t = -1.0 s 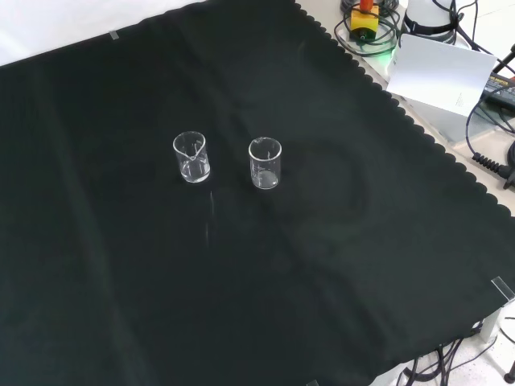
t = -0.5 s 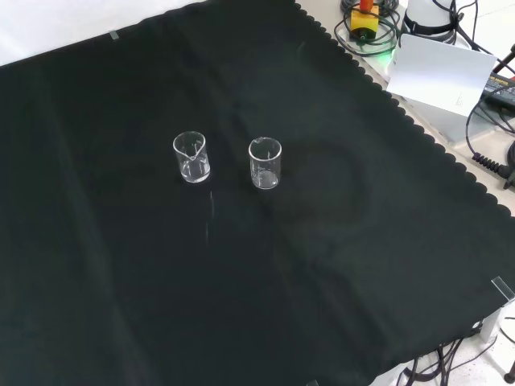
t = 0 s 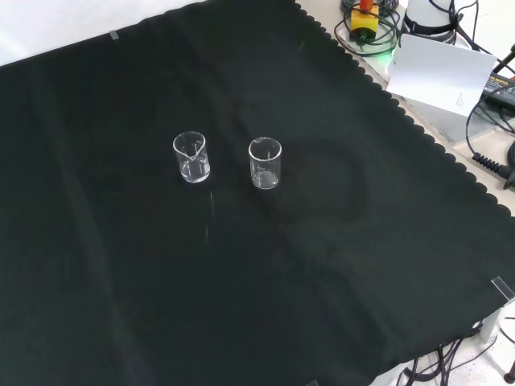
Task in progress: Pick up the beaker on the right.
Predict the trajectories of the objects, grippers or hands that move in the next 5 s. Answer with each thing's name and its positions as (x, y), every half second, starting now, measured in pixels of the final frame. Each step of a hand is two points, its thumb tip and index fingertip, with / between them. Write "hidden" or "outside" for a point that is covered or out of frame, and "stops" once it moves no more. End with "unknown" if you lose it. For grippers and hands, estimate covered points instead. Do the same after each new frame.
white five-fingered robot hand: outside outside (233, 13)/(182, 1) (228, 56)/(171, 46) (219, 86)/(159, 80) (215, 119)/(156, 118) (214, 126)/(152, 126) (216, 131)/(154, 134) (217, 136)/(156, 139) (217, 143)/(157, 146) (217, 150)/(158, 153)

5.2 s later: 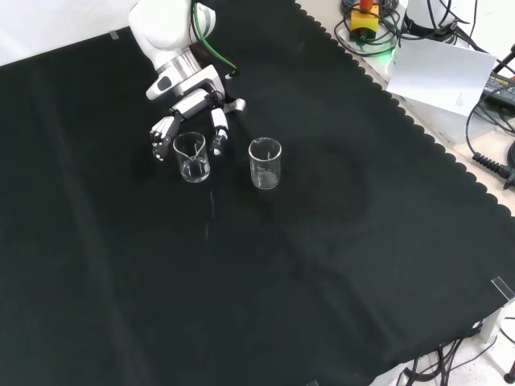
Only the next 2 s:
glass beaker with clear liquid: (192, 158) (192, 158) (191, 153) (189, 145) (188, 138)
white five-fingered robot hand: (216, 153)/(159, 156) (215, 157)/(159, 161) (211, 157)/(163, 160) (206, 154)/(171, 155) (200, 151)/(179, 150)

